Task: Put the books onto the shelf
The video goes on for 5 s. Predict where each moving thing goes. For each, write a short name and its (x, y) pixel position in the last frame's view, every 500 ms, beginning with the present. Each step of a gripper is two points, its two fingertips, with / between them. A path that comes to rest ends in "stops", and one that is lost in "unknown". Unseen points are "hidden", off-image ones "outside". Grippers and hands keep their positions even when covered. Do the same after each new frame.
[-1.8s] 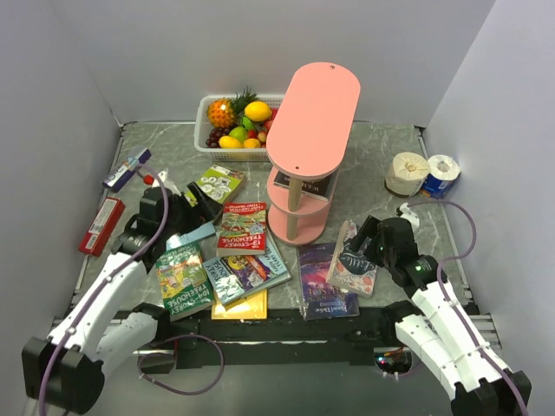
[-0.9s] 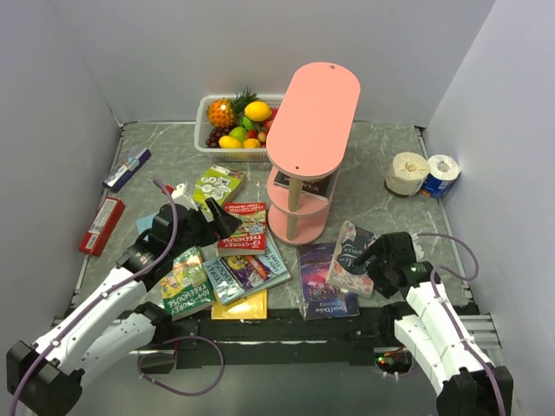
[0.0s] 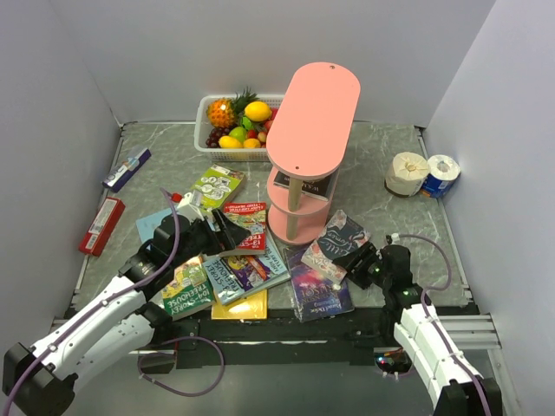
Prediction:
floral Little Women book: (336, 247) (335, 240) (334, 237) (327, 239) (328, 245) (334, 239) (390, 198) (389, 122) (347, 106) (312, 96) (319, 101)
robot's left gripper: (229, 236)/(249, 231) (227, 237)/(247, 231) (225, 238)/(246, 232) (225, 237)/(245, 231) (224, 241)/(245, 235) (224, 241)/(244, 235) (216, 230)/(238, 224) (201, 206)/(225, 197) (207, 172)/(233, 161) (212, 165)/(238, 155) (212, 161)/(238, 151)
robot's right gripper: (334, 261)/(342, 271) (340, 255)/(344, 260) (345, 244)/(349, 247) (337, 251)/(340, 254) (327, 262)/(334, 269) (335, 260)/(338, 262) (379, 225)/(384, 228) (377, 157)/(381, 159) (327, 97)/(329, 101) (323, 111)/(326, 119) (340, 109)/(352, 124)

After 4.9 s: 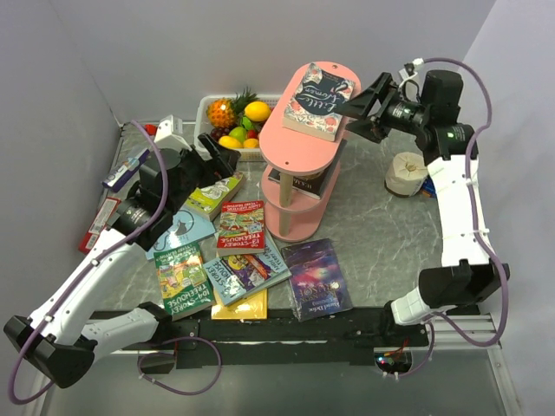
robot's left gripper: (212, 162)/(238, 152) (208, 165)/(235, 156) (213, 230)/(237, 220) (214, 241)/(236, 227) (206, 237)/(222, 226) (216, 239)/(225, 233) (229, 241)/(235, 239) (218, 226)/(238, 218) (231, 234)/(233, 233) stops
robot's right gripper: (337, 109)/(347, 124) (346, 139)/(354, 143) (337, 242)/(352, 247) (299, 252)/(313, 256) (269, 246)/(281, 254) (261, 248)/(273, 255) (271, 256)/(285, 262) (282, 244)/(297, 251) (273, 239)/(286, 247) (266, 228)/(276, 235) (268, 232)/(270, 233)

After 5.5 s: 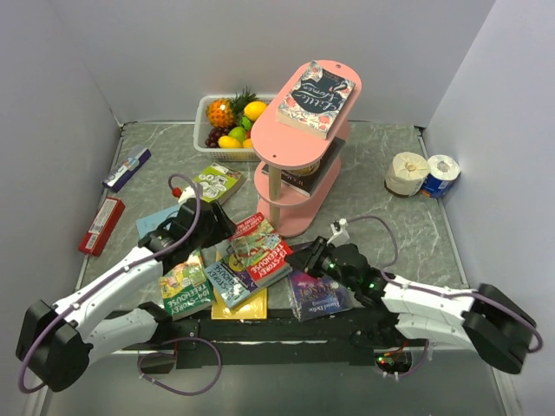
red Treehouse book: (260, 249) (266, 255) (270, 262) (271, 262) (271, 262) (270, 263) (273, 245) (297, 163) (321, 82) (324, 78) (323, 91)
robot's left gripper: (219, 234)/(235, 226) (238, 254)/(251, 249) (239, 252)/(249, 250) (243, 251)/(247, 251) (248, 250)/(251, 249) (232, 250)/(247, 246) (199, 235)/(222, 223) (197, 219)/(220, 206) (195, 199)/(220, 185) (197, 194)/(222, 180) (200, 194)/(225, 181)
robot's right gripper: (286, 257)/(288, 258) (292, 281)/(306, 284) (307, 266)/(324, 268) (289, 261)/(304, 260) (284, 274)/(292, 272) (289, 277)/(291, 277) (303, 269)/(304, 266) (333, 142)/(335, 141) (341, 75)/(342, 78) (337, 104)/(337, 107) (339, 98)/(344, 111)

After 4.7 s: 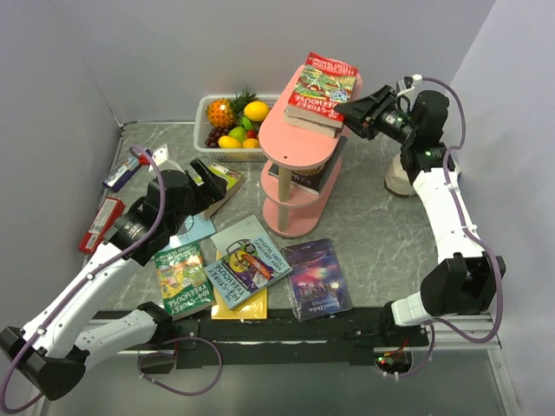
robot's left gripper: (200, 194)/(224, 180) (200, 188)/(226, 175) (200, 170)/(226, 157) (199, 156)/(225, 143) (198, 160)/(223, 148) (217, 143)/(235, 136) (256, 132)/(261, 131) (250, 144)/(257, 143) (248, 143)/(255, 142) (220, 153)/(241, 148) (208, 220)/(229, 210)
robot's right gripper: (336, 107)/(337, 114) (343, 101)/(353, 116) (356, 120)/(356, 120) (350, 121)/(350, 121) (341, 120)/(341, 120) (359, 115)/(359, 115) (341, 125)/(341, 125) (322, 134)/(322, 134) (323, 134)/(323, 134) (332, 166)/(345, 165) (329, 250)/(346, 252)

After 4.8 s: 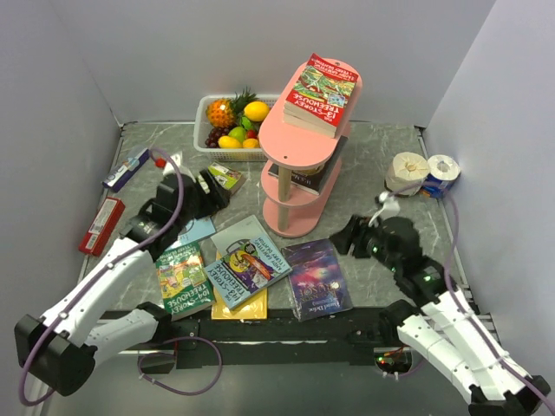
light blue Treehouse book: (248, 272) (248, 272) (252, 279) (257, 287) (264, 294) (269, 293) (291, 281) (320, 253) (334, 223) (336, 205) (331, 198)
robot's left gripper: (208, 201)/(229, 192) (215, 242)/(232, 233) (228, 251)/(232, 249) (236, 263)/(237, 262) (245, 277)/(246, 277) (249, 278)/(250, 278) (234, 257)/(239, 255) (228, 246)/(235, 243) (223, 238)/(231, 236) (227, 230)/(234, 227) (232, 226)/(239, 223)
robot's right gripper: (331, 235)/(347, 236) (309, 258)/(323, 260) (296, 264)/(307, 267) (286, 280)/(297, 281) (282, 282)/(290, 286) (279, 277)/(281, 278) (300, 265)/(302, 266) (333, 239)/(336, 241) (350, 214)/(351, 217) (351, 195)/(352, 198) (347, 191)/(349, 195)

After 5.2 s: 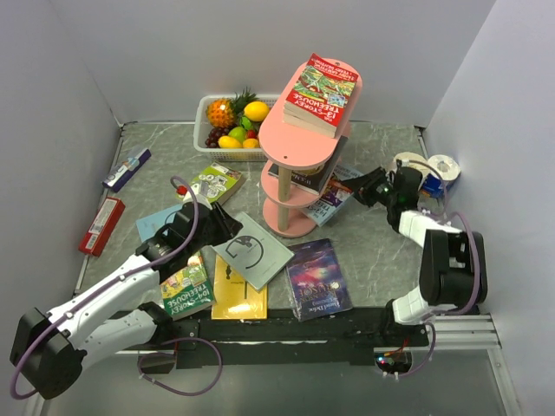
light blue Treehouse book: (328, 194) (322, 194) (347, 199) (347, 158) (347, 116) (347, 74) (340, 77) (335, 86) (339, 87) (339, 93) (335, 94)
robot's left gripper: (234, 226)/(241, 224) (234, 227)/(241, 224) (235, 224)/(241, 221) (236, 230)/(243, 227) (226, 188)/(233, 184) (220, 175)/(228, 171) stops
robot's right gripper: (343, 182)/(345, 185) (338, 184)/(340, 187) (359, 188)/(363, 191) (372, 217)/(376, 219) (377, 131)/(379, 132) (369, 65)/(368, 68) (361, 67)/(360, 71) (352, 67)/(352, 77) (354, 56)/(358, 81) (355, 75)/(362, 92) (352, 77)/(358, 91)

